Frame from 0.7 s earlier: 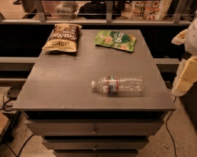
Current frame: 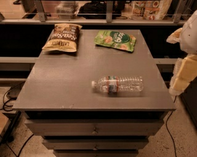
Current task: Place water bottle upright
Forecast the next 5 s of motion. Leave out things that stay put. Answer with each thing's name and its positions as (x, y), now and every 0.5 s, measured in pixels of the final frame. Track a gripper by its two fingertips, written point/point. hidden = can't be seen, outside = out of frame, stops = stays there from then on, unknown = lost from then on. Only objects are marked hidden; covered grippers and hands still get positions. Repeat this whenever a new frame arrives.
clear plastic water bottle: (118, 85) (118, 85) (118, 85) (118, 85) (118, 85) (118, 85) (118, 85) (118, 85) (118, 86) (119, 85) (124, 75)
white robot gripper with yellow fingers: (174, 93)/(168, 41) (159, 88)/(148, 37) (143, 84)/(128, 32) (138, 88)/(126, 39) (130, 93)/(121, 46) (123, 98)/(117, 54) (119, 102)/(115, 60) (116, 106)/(112, 68) (113, 101)/(110, 76) (112, 93)/(111, 78) (114, 82)/(115, 67)

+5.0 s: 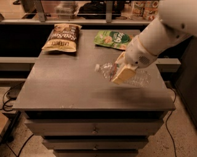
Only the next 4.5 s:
clear plastic water bottle: (124, 75) (127, 55) (128, 47) (129, 46) (131, 44) (133, 49) (135, 54) (137, 58) (135, 62) (135, 64)
white robot gripper with yellow fingers: (114, 82)/(115, 67) (119, 63)/(120, 45) (121, 54)/(122, 37) (121, 52)/(124, 36) (120, 49)/(125, 34) (124, 52)/(129, 39) (127, 55)/(133, 44) (129, 58)/(136, 49) (128, 61)/(135, 52) (127, 63)/(135, 55)

